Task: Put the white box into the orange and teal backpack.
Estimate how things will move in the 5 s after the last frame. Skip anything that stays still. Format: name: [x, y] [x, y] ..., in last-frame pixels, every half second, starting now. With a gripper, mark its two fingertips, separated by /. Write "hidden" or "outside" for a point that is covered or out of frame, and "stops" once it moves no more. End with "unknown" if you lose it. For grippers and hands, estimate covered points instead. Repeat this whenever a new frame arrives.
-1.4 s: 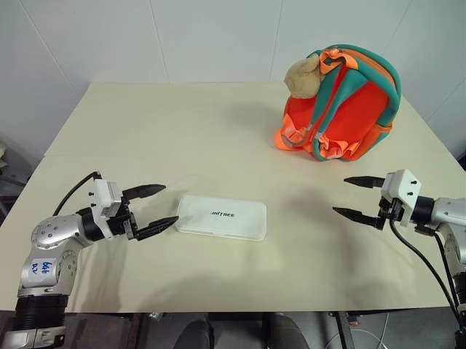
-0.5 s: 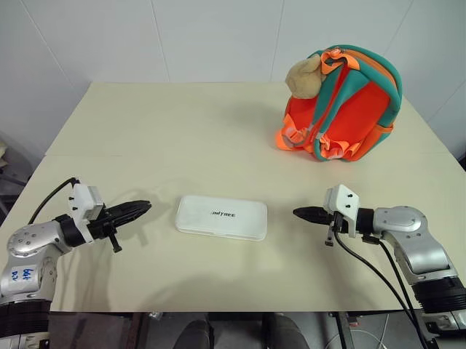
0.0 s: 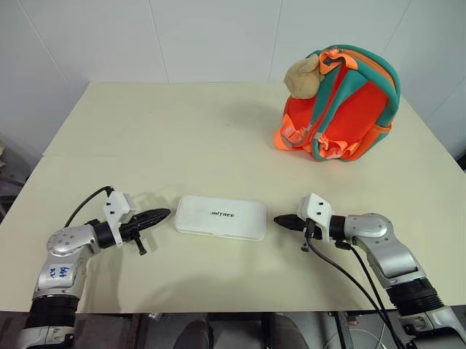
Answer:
white plastic box: [221, 217] [230, 218] [240, 219] [249, 220] [248, 222] [248, 224] [248, 224] [250, 225] [251, 226] stops
left gripper: [170, 210]/[170, 212] [181, 218]/[182, 220] [193, 225]/[194, 228] [203, 230]/[204, 233] [200, 226]/[201, 230] [174, 207]/[182, 218] [184, 209]/[197, 218] [197, 212]/[210, 221] [203, 215]/[214, 221] [208, 218]/[217, 220] [211, 222]/[220, 221]
right gripper: [275, 217]/[274, 220] [283, 218]/[282, 221] [291, 218]/[290, 221] [296, 220]/[296, 222] [296, 229]/[295, 232] [320, 214]/[317, 227] [309, 207]/[300, 218] [296, 222]/[284, 235] [296, 219]/[283, 233] [296, 217]/[282, 231] [296, 215]/[282, 228]

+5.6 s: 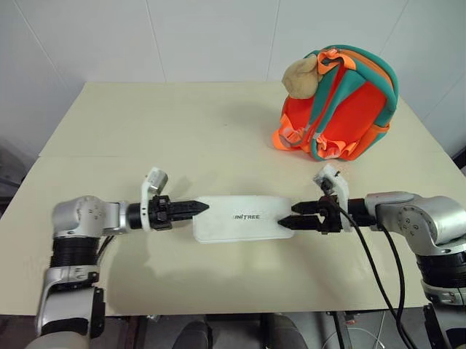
white plastic box: [243, 218] [218, 222] [204, 222] [205, 220] [199, 220] [181, 222] [169, 231] [165, 222] [157, 193] [180, 147] [192, 128]
orange and teal backpack: [340, 105] [340, 105] [335, 103] [330, 103] [317, 103] [301, 121] [303, 149] [299, 156] [297, 157] [296, 163] [301, 161]
tan plush keychain: [301, 78] [301, 78] [296, 76] [290, 76] [269, 76] [256, 109] [262, 135] [268, 145] [268, 154] [266, 164] [261, 156]
left gripper: [202, 208]/[210, 207] [176, 214]/[183, 213] [164, 216]/[171, 216] [165, 215]/[172, 215] [158, 217]/[165, 217] [141, 221]/[147, 222] [127, 237]/[135, 240] [124, 222]/[133, 229] [107, 193]/[116, 204] [125, 144]/[135, 157] [141, 121]/[151, 135]
right gripper: [291, 208]/[277, 222] [328, 145]/[308, 154] [341, 101]/[317, 107] [315, 104]/[288, 107] [294, 111]/[277, 110] [290, 143]/[282, 143] [308, 168]/[302, 169] [307, 178]/[301, 180] [301, 180]/[296, 182] [299, 188]/[292, 190] [299, 188]/[292, 190]

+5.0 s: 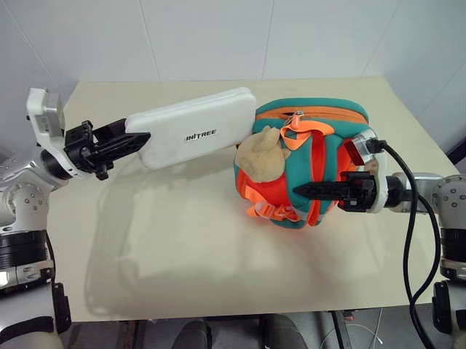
white plastic box: [192, 128] [201, 117] [215, 133] [229, 149] [267, 155] [309, 159] hidden hidden hidden hidden hidden
orange and teal backpack: [301, 161] [304, 159] [305, 164] [306, 170] [307, 171] [307, 171] [300, 171] [298, 170] [296, 170] [295, 170] [292, 171]
tan plush keychain: [261, 156] [263, 153] [274, 163] [286, 172] [287, 173] [287, 173] [287, 177] [279, 177] [279, 177] [279, 178] [246, 164]
left gripper: [141, 121]/[151, 135] [151, 109]/[161, 123] [164, 120]/[172, 135] [178, 132]/[184, 148] [226, 134]/[231, 151] [277, 135]/[283, 156] [261, 137]/[267, 177] [234, 141]/[228, 187] [255, 150]/[253, 191] [277, 158]/[278, 195] [239, 144]/[244, 175]
right gripper: [299, 188]/[292, 190] [300, 189]/[294, 190] [307, 195]/[301, 197] [313, 202]/[307, 204] [313, 203]/[307, 205] [310, 203]/[304, 205] [306, 204]/[299, 207] [304, 201]/[297, 204] [301, 201]/[295, 204] [299, 200]/[292, 203] [296, 201]/[290, 204]

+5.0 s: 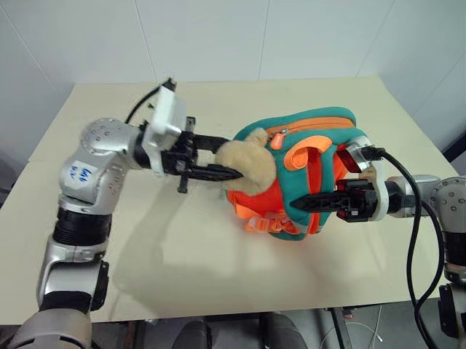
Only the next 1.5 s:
tan plush keychain: [246, 164] [186, 159] [199, 182] [215, 198]
left gripper: [239, 144]/[244, 175] [183, 145]/[188, 164] [183, 172]/[188, 196] [183, 190]/[187, 222]
right gripper: [296, 201]/[290, 204] [294, 202]/[288, 204] [306, 194]/[297, 204] [320, 185]/[309, 203]

